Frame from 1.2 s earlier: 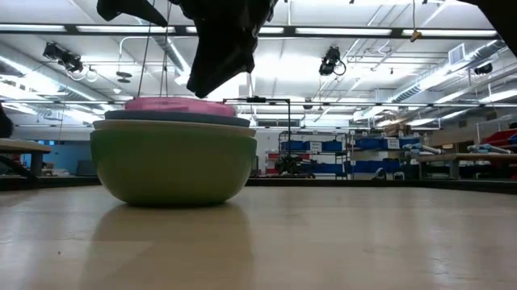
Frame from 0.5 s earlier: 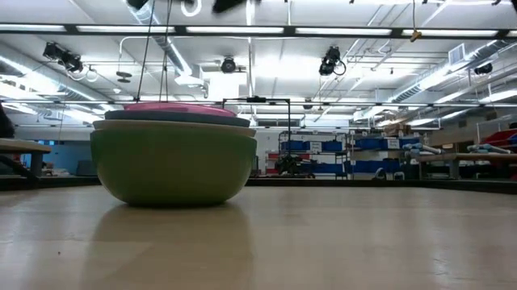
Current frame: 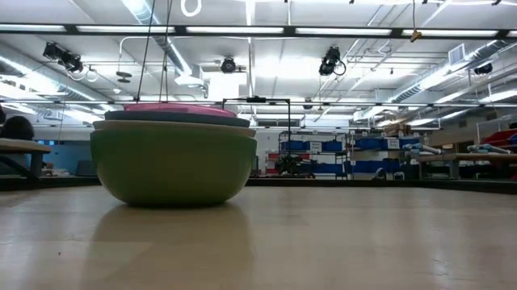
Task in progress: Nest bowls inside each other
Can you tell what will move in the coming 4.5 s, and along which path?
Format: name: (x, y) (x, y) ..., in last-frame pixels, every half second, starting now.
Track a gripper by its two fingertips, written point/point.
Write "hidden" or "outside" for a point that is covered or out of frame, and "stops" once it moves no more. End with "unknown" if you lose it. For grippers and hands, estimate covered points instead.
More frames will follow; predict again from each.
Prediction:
robot's left gripper: outside outside outside (143, 10)/outside (149, 32)/(147, 14) (150, 41)/(147, 26) (151, 73)/(148, 60) (151, 79)/(148, 67) stops
robot's right gripper: outside outside outside outside outside (409, 21)/(402, 32) (395, 78)/(390, 85) (394, 91)/(390, 98) stops

